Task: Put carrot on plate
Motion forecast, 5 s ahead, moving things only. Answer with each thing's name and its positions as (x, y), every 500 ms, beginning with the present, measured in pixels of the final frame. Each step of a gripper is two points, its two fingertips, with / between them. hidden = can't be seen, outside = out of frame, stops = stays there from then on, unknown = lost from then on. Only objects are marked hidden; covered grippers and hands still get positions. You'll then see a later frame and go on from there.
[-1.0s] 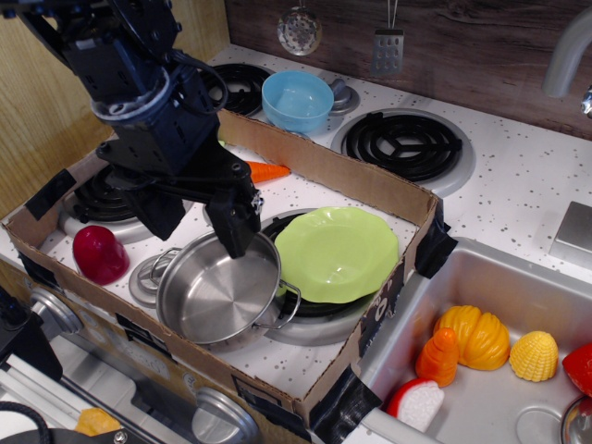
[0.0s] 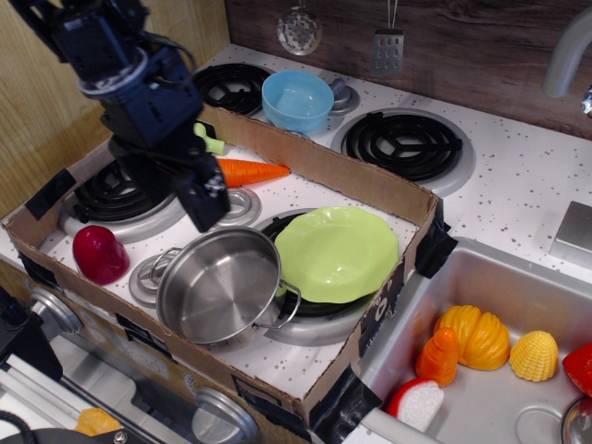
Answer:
orange toy carrot with green stem: (223, 173) (223, 173) (223, 173) (224, 173) (228, 173) (222, 167) (221, 157) (244, 155) (285, 180) (315, 211) (332, 261)
black robot gripper: (206, 228)/(155, 202) (205, 201)/(171, 172) (202, 187)/(177, 155) (203, 190)/(185, 157) (207, 205)/(199, 167) (194, 203)/(192, 169) (191, 186)/(188, 161) (219, 190)/(208, 165) (264, 223)/(244, 195) (303, 248)/(275, 218) (329, 290)/(298, 257)

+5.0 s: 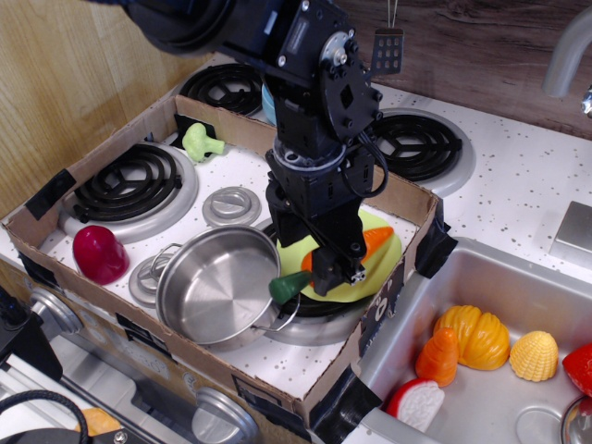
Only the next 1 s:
black robot gripper: (329, 290)/(298, 257) (311, 250)/(270, 196) (279, 174)/(242, 116)

